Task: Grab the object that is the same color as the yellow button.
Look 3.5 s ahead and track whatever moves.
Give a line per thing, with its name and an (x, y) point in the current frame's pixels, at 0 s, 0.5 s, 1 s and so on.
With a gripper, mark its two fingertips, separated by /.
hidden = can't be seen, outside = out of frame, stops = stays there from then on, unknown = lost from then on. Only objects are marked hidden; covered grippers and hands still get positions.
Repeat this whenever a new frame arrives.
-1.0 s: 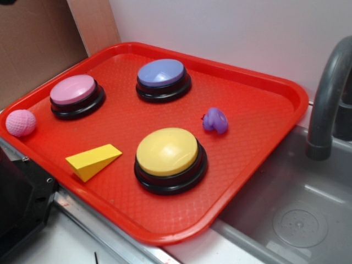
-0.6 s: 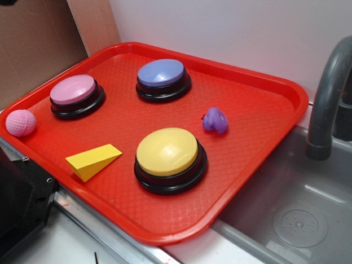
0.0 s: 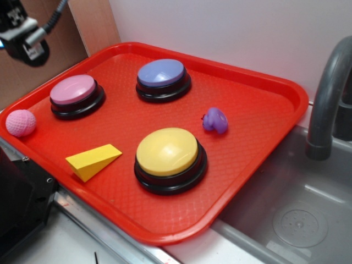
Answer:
yellow wedge block: (92, 161) (92, 161) (92, 161) (92, 161) (92, 161) (73, 119) (53, 77) (37, 44)
robot's right gripper: (12, 45)/(42, 56) (37, 86)/(65, 100) (47, 115)/(74, 131) (69, 145)/(93, 164) (84, 158)/(107, 177) (89, 165)/(107, 180) (62, 128)/(79, 141) (35, 41)/(56, 49)

